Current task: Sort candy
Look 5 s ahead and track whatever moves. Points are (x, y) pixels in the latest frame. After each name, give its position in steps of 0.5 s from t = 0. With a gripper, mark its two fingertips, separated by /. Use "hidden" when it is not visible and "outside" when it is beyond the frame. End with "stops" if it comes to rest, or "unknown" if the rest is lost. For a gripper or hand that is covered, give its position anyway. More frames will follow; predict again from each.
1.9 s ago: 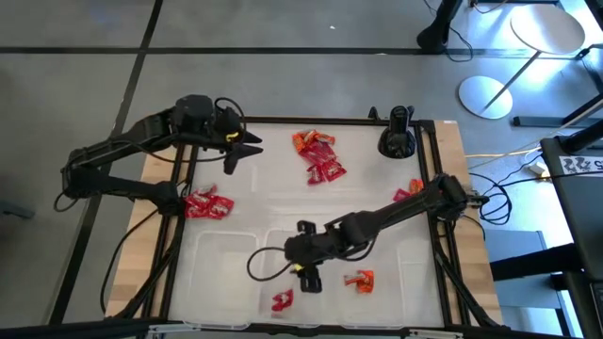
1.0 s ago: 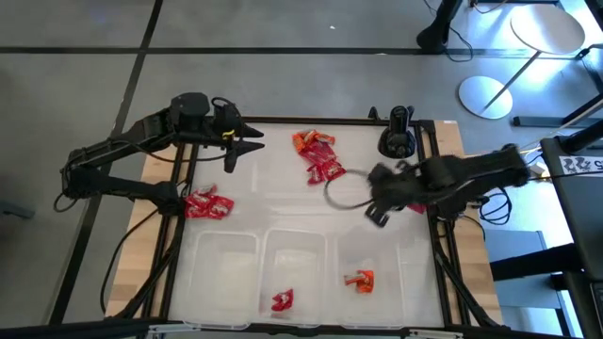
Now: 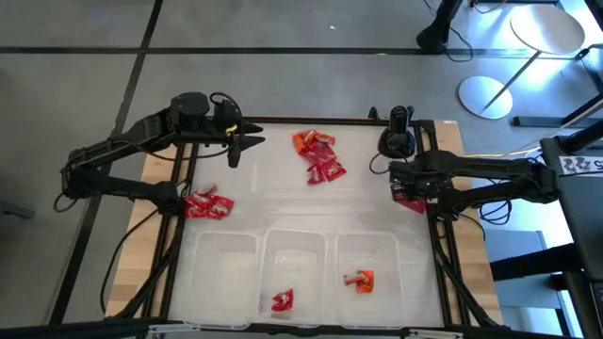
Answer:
orange wrapped candy: hidden hidden hidden hidden hidden hidden hidden (413, 190) (400, 196) (388, 200) (384, 201)
robot's left gripper: (263, 131)/(265, 139) (262, 132)/(264, 140) (261, 135)/(262, 144) (261, 135)/(262, 143) (261, 135)/(263, 143) (262, 140)/(264, 148) (264, 149)/(265, 157) stops
robot's right gripper: (412, 198)/(422, 197) (409, 189)/(419, 188) (402, 194)/(417, 190) (403, 203)/(413, 194) (420, 207)/(423, 195) (424, 198)/(421, 186) (415, 198)/(414, 186) (420, 196)/(417, 187) (404, 192)/(404, 192) (398, 191)/(398, 191) (391, 207)/(392, 200)

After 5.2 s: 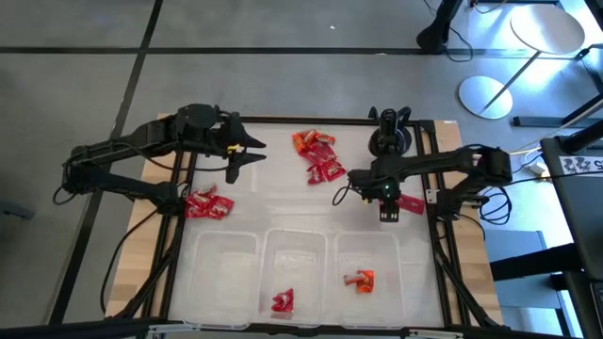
orange wrapped candy: (383, 202) (371, 202) hidden hidden (361, 240) hidden hidden (374, 289) stops
robot's left gripper: (266, 147)/(266, 156) (265, 149)/(265, 158) (265, 149)/(265, 158) (265, 149)/(265, 158) (269, 140)/(270, 150) (271, 139)/(271, 149) stops
robot's right gripper: (391, 211)/(391, 199) (386, 210)/(385, 196) (383, 206)/(383, 206) (357, 190)/(357, 189) (359, 243)/(359, 243) (364, 287)/(364, 287) (361, 287)/(361, 284) (368, 281)/(372, 265) (386, 217)/(391, 208) (413, 205)/(419, 198) (403, 206)/(415, 193)

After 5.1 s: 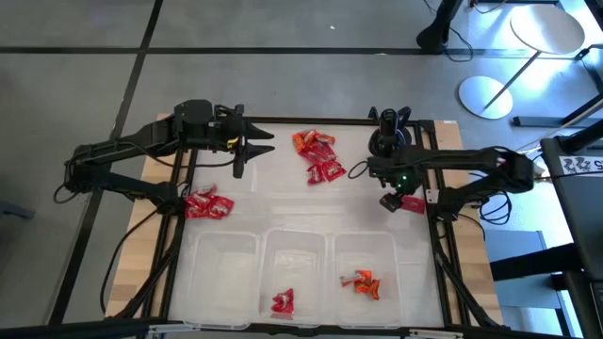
flat pink candy packet: (409, 202) (409, 203) (406, 208) (396, 194) (382, 191) (348, 193) (302, 230) (265, 245) (246, 257) stops
robot's left gripper: (274, 138)/(275, 147) (272, 141)/(273, 150) (273, 141)/(273, 150) (273, 141)/(273, 150) (272, 141)/(273, 150) (271, 159)/(270, 169) (256, 187)/(254, 196) (237, 184)/(234, 193) stops
robot's right gripper: (397, 205)/(409, 193) (396, 210)/(408, 199) (400, 205)/(402, 204) (389, 191)/(389, 191) (373, 181)/(373, 181) (343, 194)/(343, 193) (298, 230)/(298, 229) (258, 247)/(258, 246) (239, 265)/(239, 265) (241, 258)/(240, 253) (241, 259)/(240, 245)

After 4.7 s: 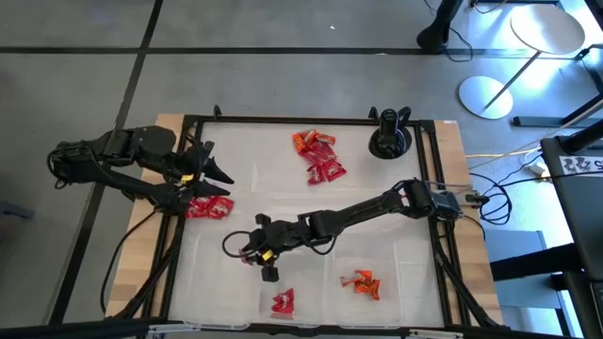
flat pink candy packet: (247, 258) (243, 261) (247, 260) (247, 270) stops
robot's left gripper: (234, 184)/(230, 193) (233, 184)/(230, 193) (233, 185)/(230, 194) (233, 184)/(230, 194) (250, 184)/(249, 193) (259, 162)/(261, 170) (236, 182)/(237, 193) (227, 194)/(224, 207) (220, 198)/(218, 211) (220, 204)/(220, 205) (230, 192)/(230, 192)
robot's right gripper: (243, 259)/(242, 250) (240, 258)/(240, 243) (246, 252)/(246, 236) (252, 238)/(254, 223) (303, 219)/(303, 217) (333, 196)/(333, 196) (347, 197)/(347, 197) (353, 202)/(353, 202) (349, 200)/(349, 200) stops

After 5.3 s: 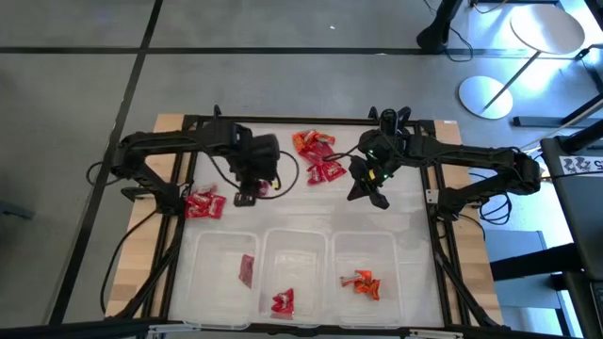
red wrapped candy: (262, 187) (279, 213) hidden hidden hidden hidden (292, 279) stops
robot's left gripper: (260, 193)/(259, 193) (277, 220)/(276, 220) (289, 258)/(289, 258) (294, 280)/(293, 281) (297, 277)/(292, 289) (289, 252)/(284, 266) (255, 190)/(255, 203) (230, 177)/(234, 189) (215, 186)/(221, 198) (205, 183)/(213, 193) (205, 188)/(209, 192)
robot's right gripper: (349, 199)/(348, 199) (346, 198)/(346, 198) (344, 188)/(344, 188) (345, 184)/(345, 183) (345, 184)/(345, 184) (346, 185)/(346, 185) (349, 193)/(349, 193) (352, 196)/(352, 196) (350, 195)/(350, 195) stops

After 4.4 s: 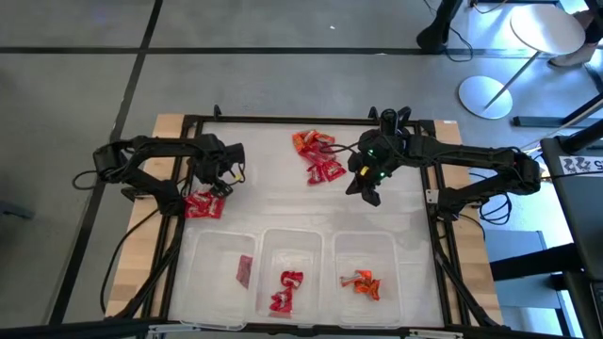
orange wrapped candy: (206, 192) (206, 192) hidden hidden (294, 190) (324, 244) (348, 262) (363, 272) (366, 270) stops
robot's left gripper: (204, 183)/(213, 193) (205, 187)/(210, 193) (209, 188)/(209, 189) (240, 172)/(240, 172) (293, 187)/(293, 187) (326, 249)/(326, 250) (351, 268)/(351, 268) (358, 269)/(357, 273) (355, 251)/(352, 263) (299, 200)/(299, 211) (242, 171)/(247, 180)
robot's right gripper: (347, 193)/(347, 193) (347, 193)/(347, 193) (347, 193)/(347, 193) (344, 184)/(344, 184) (342, 150)/(342, 150) (337, 143)/(337, 143) (339, 154)/(339, 154) (340, 155)/(340, 155) (341, 156)/(341, 156) (341, 170)/(341, 170) (340, 193)/(340, 193)

